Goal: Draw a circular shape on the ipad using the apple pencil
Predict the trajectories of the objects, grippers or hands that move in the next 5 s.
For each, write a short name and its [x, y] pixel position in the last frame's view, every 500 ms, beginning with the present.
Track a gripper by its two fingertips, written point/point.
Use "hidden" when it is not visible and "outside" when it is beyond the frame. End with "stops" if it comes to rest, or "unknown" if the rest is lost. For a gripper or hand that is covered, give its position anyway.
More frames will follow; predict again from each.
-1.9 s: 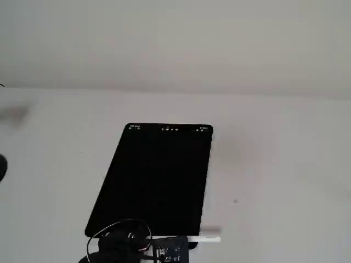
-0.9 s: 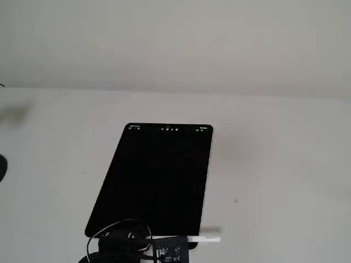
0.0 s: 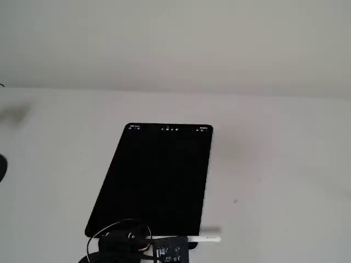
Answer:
white Apple Pencil: [167, 239] [157, 201] [140, 166] [150, 145] [164, 140] [162, 140] [152, 143] [150, 144] [153, 142] [156, 136] [163, 113]
black robot gripper: [133, 235]/[133, 243] [131, 212]/[135, 219] [124, 188]/[132, 192] [143, 167]/[152, 168] [160, 158]/[168, 159] [158, 158]/[167, 159] [150, 162]/[159, 162] [149, 163]/[158, 162] [153, 162]/[162, 160] [155, 155]/[164, 154] [147, 130]/[154, 134]

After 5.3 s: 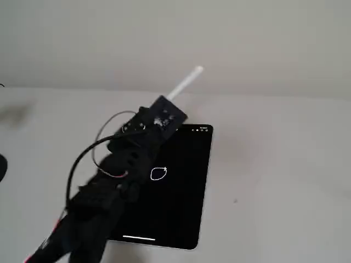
white Apple Pencil: [167, 99] [164, 169] [168, 204] [173, 239] [175, 260] hidden hidden hidden hidden hidden hidden
black robot gripper: [142, 115]/[149, 122] [128, 161]/[126, 172] [132, 196]/[130, 206] [137, 231]/[135, 240] [140, 253]/[139, 261] [143, 255]/[141, 262] stops

